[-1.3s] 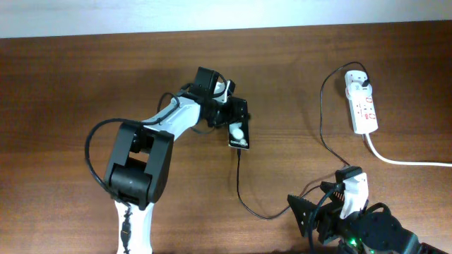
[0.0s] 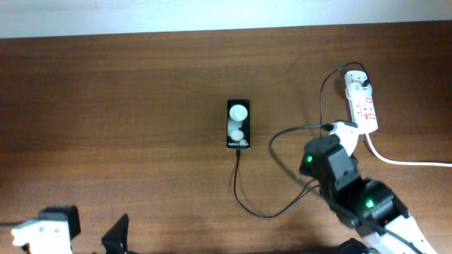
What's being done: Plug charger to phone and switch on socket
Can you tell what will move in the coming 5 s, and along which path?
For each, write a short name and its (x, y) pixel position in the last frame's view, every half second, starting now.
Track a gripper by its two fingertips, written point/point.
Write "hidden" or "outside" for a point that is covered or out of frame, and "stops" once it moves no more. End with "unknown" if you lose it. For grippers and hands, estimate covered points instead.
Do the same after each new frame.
robot's left gripper: (75, 209)/(127, 210) outside outside (71, 202)/(116, 190) (111, 167)/(145, 158) (110, 167)/(144, 157) (110, 167)/(144, 157) (112, 163)/(151, 160) stops
robot's right gripper: (318, 147)/(318, 147) (357, 135)/(357, 135) (378, 87)/(378, 87) (396, 96)/(396, 96) (393, 97)/(393, 97) (386, 103)/(386, 103) (394, 111)/(394, 111) (386, 116)/(386, 116) (368, 104)/(368, 104) (369, 98)/(369, 98) (372, 96)/(372, 96)

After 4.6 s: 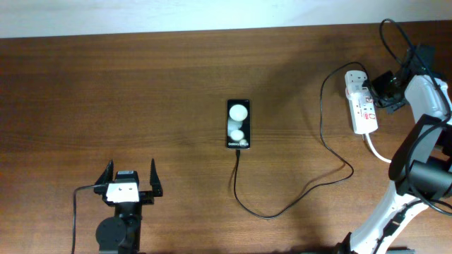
robot's right gripper: (372, 96)/(372, 96) (369, 99)/(369, 99) (365, 101)/(365, 101) (385, 92)/(385, 92) (376, 121)/(376, 121) (365, 130)/(402, 153) (341, 151)/(376, 164) (319, 154)/(355, 150) (314, 152)/(349, 145) (316, 152)/(350, 151) (317, 152)/(350, 151)

